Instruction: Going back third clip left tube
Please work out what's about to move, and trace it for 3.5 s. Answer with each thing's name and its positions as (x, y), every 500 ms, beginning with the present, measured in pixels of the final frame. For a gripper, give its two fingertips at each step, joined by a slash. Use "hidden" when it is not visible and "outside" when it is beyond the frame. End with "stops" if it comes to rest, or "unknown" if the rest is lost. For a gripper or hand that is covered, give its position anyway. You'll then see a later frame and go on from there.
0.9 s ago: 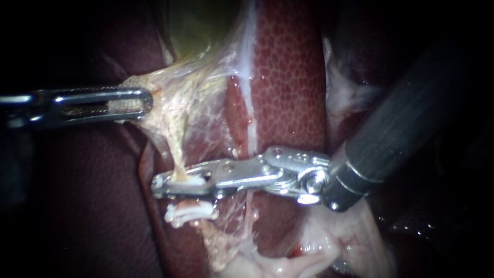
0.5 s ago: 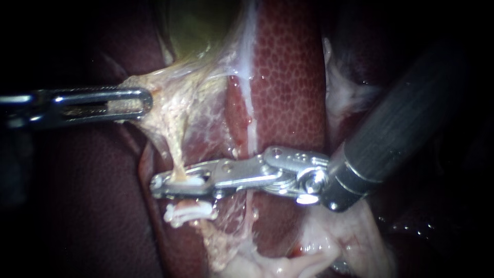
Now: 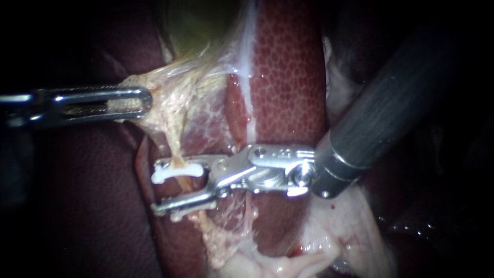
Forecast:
white surgical clip: (178, 172) (178, 173) (178, 173) (178, 174) (180, 174) (188, 174) (207, 174) (219, 173)
yellowish cystic duct: (175, 151) (175, 152) (175, 152) (175, 152) (178, 152) (186, 152) (205, 154) (218, 154)
left gripper: (152, 99)/(149, 107) (151, 99)/(148, 107) (150, 99)/(147, 107) (149, 100)/(146, 107) (152, 99)/(149, 107) (162, 99)/(159, 107) (190, 105)/(186, 112) (214, 111)/(210, 117)
right gripper: (157, 164)/(152, 209) (192, 154)/(189, 200) (227, 144)/(226, 191) (262, 134)/(262, 181) (280, 133)/(284, 184) (293, 131)/(298, 184) (294, 128)/(299, 181) (292, 127)/(297, 181)

